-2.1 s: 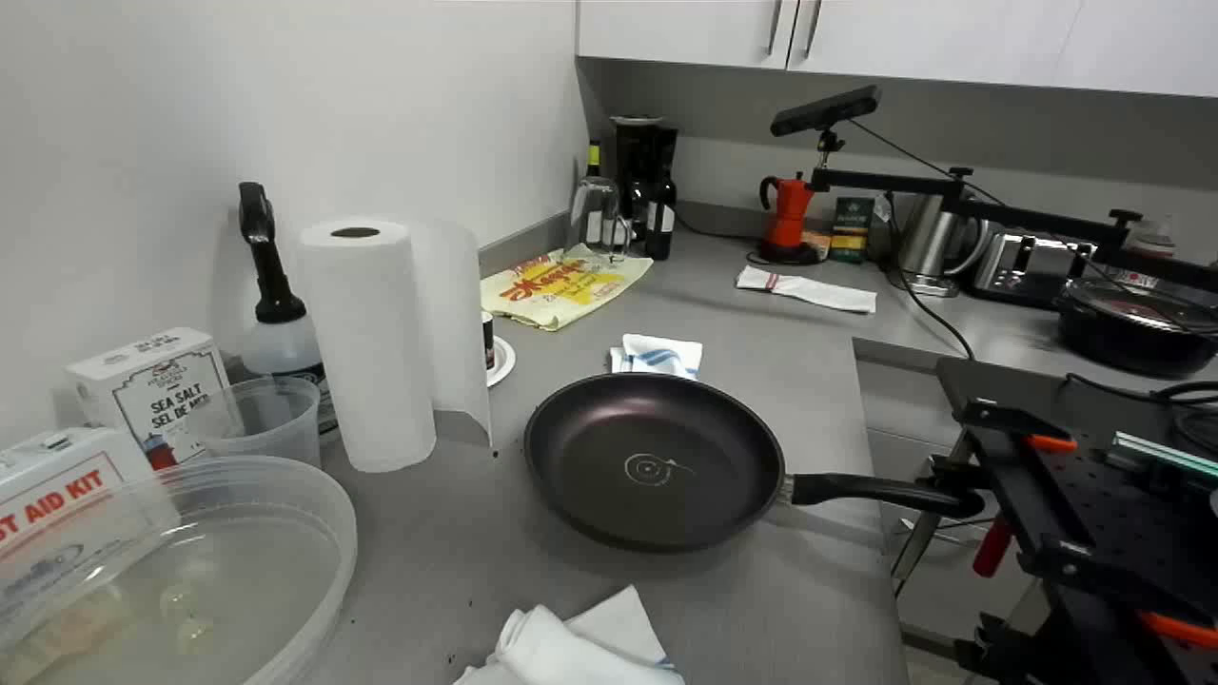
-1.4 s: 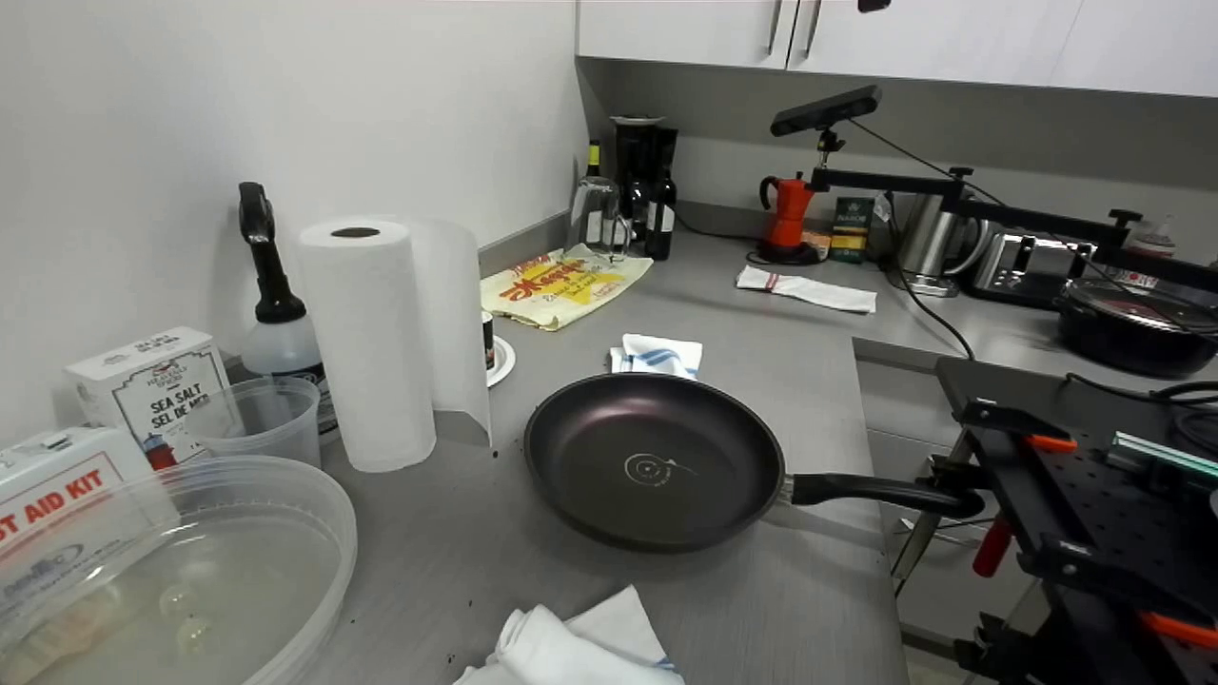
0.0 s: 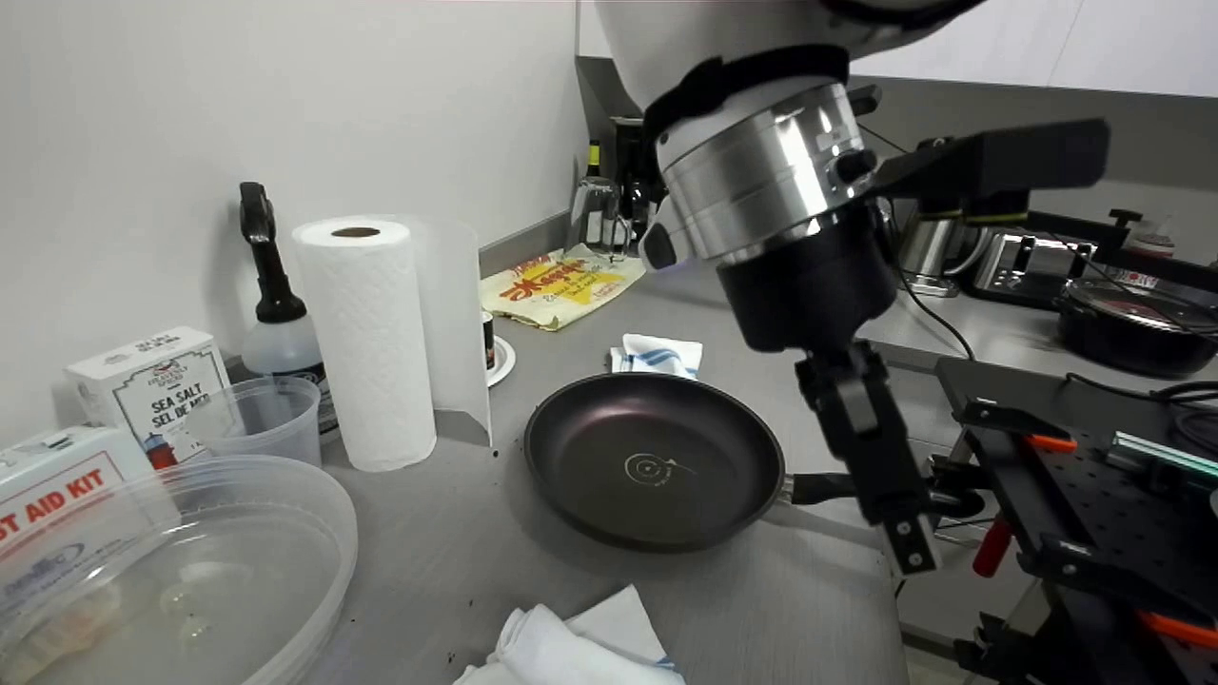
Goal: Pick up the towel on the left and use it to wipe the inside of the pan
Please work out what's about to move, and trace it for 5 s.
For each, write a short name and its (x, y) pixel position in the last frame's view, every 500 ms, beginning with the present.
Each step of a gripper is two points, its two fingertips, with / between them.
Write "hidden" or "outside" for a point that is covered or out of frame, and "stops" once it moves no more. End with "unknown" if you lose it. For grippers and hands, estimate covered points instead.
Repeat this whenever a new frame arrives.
white towel with blue stripe: (571, 662) (571, 662) (571, 662) (571, 662) (571, 662) (571, 662) (570, 663) (568, 665) (558, 670) (550, 678) (546, 683)
gripper: (873, 464)/(913, 554) (709, 528)/(695, 627) (637, 560)/(601, 654) (604, 585)/(563, 678) (611, 617)/outside (613, 651)/outside (608, 669)/outside (612, 676)/outside outside outside outside

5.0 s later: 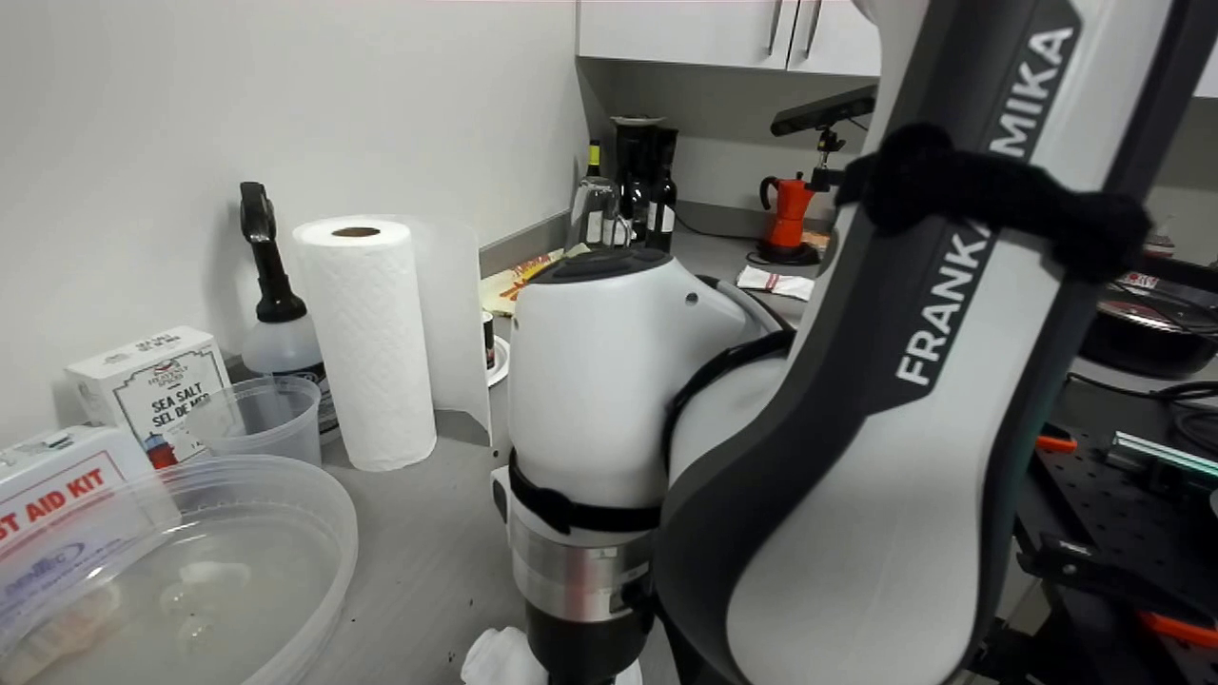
white towel with blue stripe: (546, 683) (538, 682) (523, 670) (561, 520) (597, 381) (610, 326) (599, 325) (595, 363) (599, 398) (604, 438) (601, 475)
gripper: outside outside outside (588, 549)/(580, 564) (638, 398)/(629, 407) (654, 339)/(646, 345) (633, 342)/(624, 347) (622, 381)/(614, 387) (629, 405)/(620, 410) (637, 444)/(628, 449) (631, 493)/(621, 500)

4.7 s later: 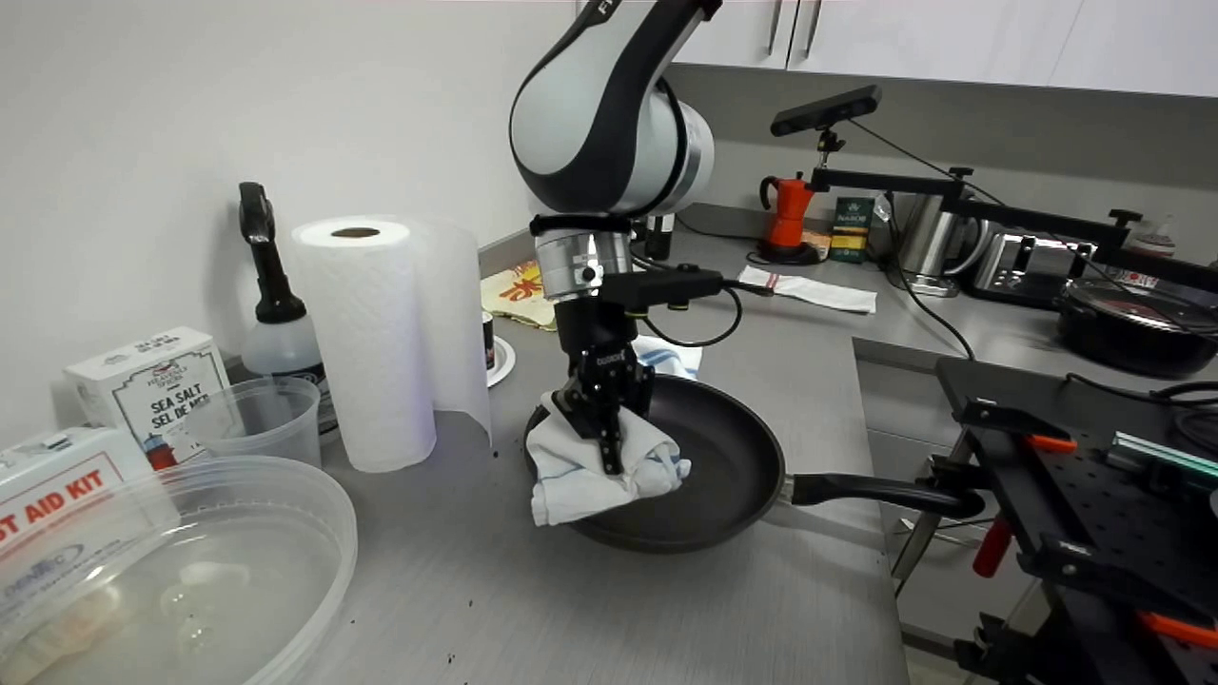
white towel with blue stripe: (601, 464) (602, 483) (611, 476) (619, 485) (627, 494) (627, 495) (619, 488) (615, 472) (626, 431) (622, 410) (618, 390)
gripper: (633, 469)/(623, 475) (632, 501)/(622, 508) (638, 493)/(628, 498) (650, 501)/(639, 507) (651, 520)/(641, 526) (649, 522)/(639, 528) (642, 517)/(632, 523) (637, 494)/(628, 500) (651, 447)/(643, 453) (660, 425)/(653, 431) (647, 402)/(640, 409)

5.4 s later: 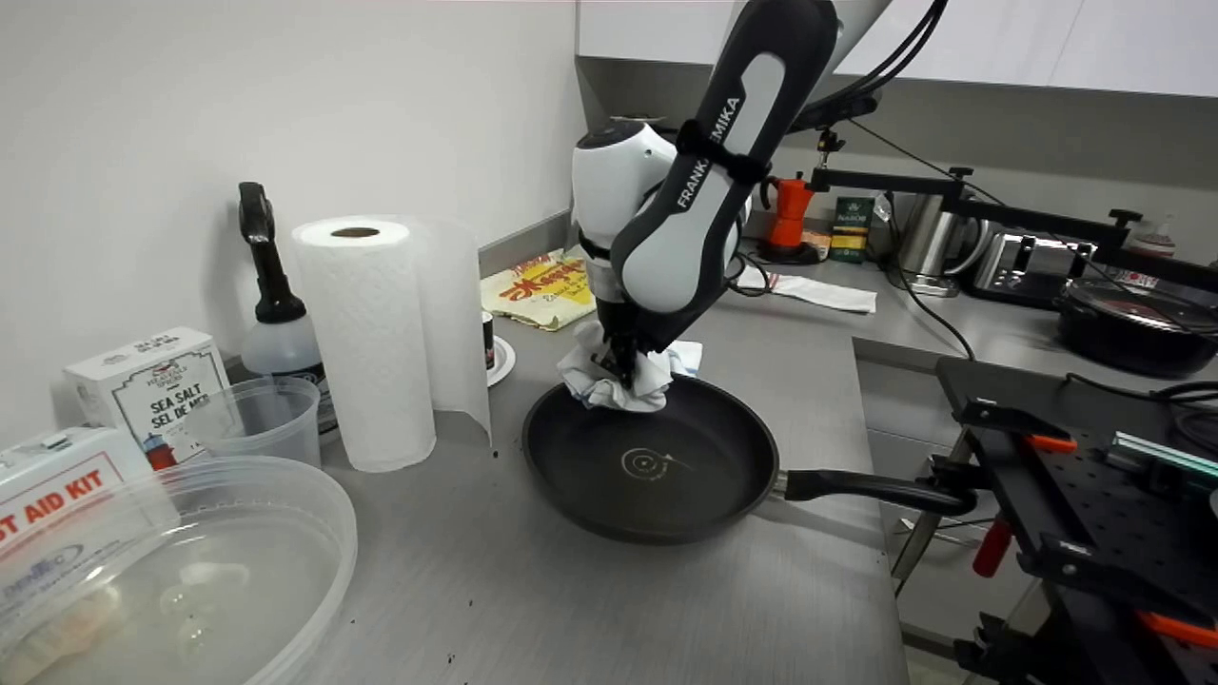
white towel with blue stripe: (615, 373) (646, 371) (673, 410) (691, 521) (660, 619) (586, 645) (533, 646) stops
gripper: (637, 379)/(630, 386) (679, 378)/(671, 385) (704, 398)/(695, 408) (747, 518)/(744, 536) (727, 637)/(725, 662) (637, 661)/(629, 680) (577, 679)/outside (577, 637)/outside (635, 525)/(586, 594) (694, 412)/(652, 460) (686, 293)/(639, 314)

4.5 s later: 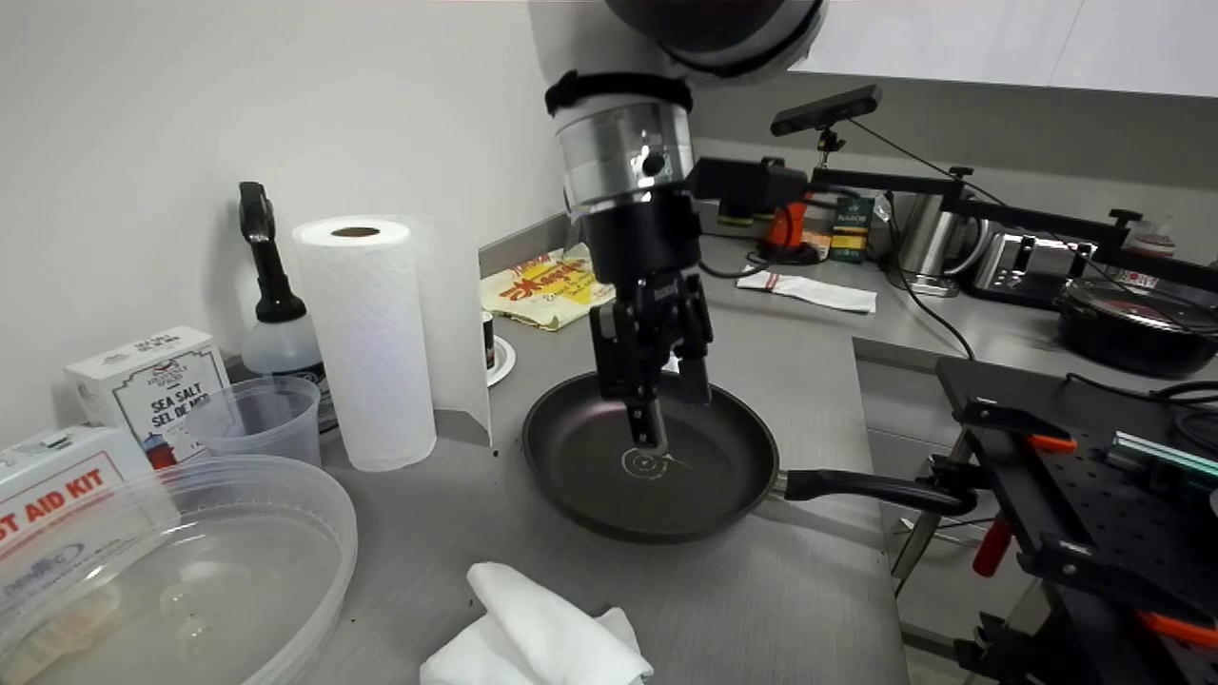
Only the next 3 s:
gripper: (696, 404)/(655, 450) (684, 286)/(637, 306) (684, 229)/(644, 241) stops

